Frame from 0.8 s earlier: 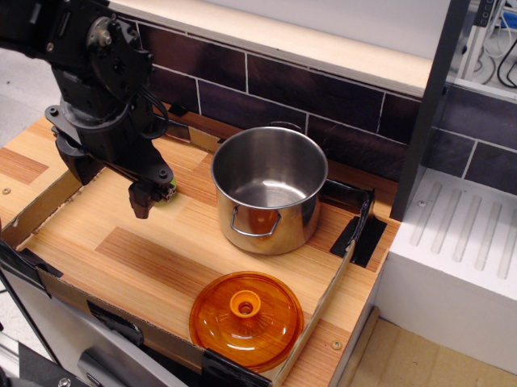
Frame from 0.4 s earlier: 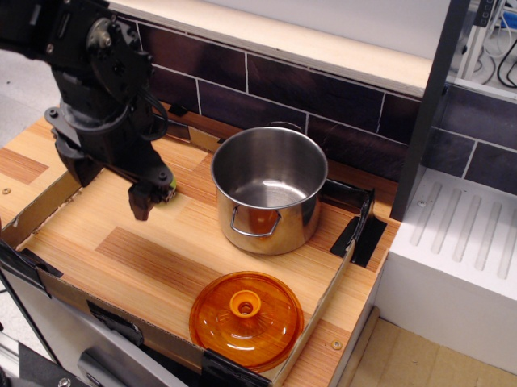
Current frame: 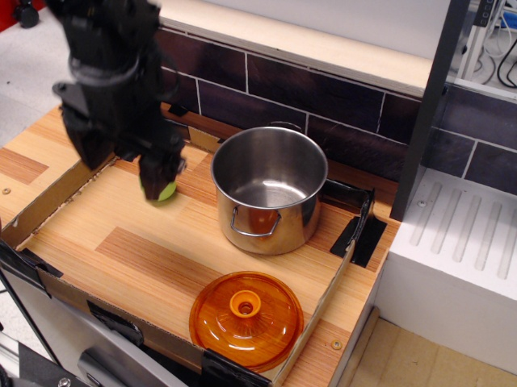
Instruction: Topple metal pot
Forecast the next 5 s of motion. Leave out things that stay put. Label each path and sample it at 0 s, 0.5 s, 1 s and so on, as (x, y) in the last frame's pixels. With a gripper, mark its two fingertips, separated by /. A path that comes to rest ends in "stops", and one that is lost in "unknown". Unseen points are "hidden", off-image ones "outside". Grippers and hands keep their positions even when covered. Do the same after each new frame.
stainless steel pot: (269, 190) (269, 190) (269, 190) (269, 191) (271, 192) (284, 195) (275, 192) (263, 180) (261, 175) (269, 183) (276, 190)
black robot gripper: (92, 168)/(152, 198) (149, 133)/(207, 153) (190, 129)/(237, 153) (224, 130)/(260, 154) (235, 148)/(254, 160) (233, 154)/(246, 161) (231, 145)/(243, 152) (230, 133)/(243, 141) (241, 128)/(254, 138) (254, 135)/(271, 153) (256, 128)/(283, 160)

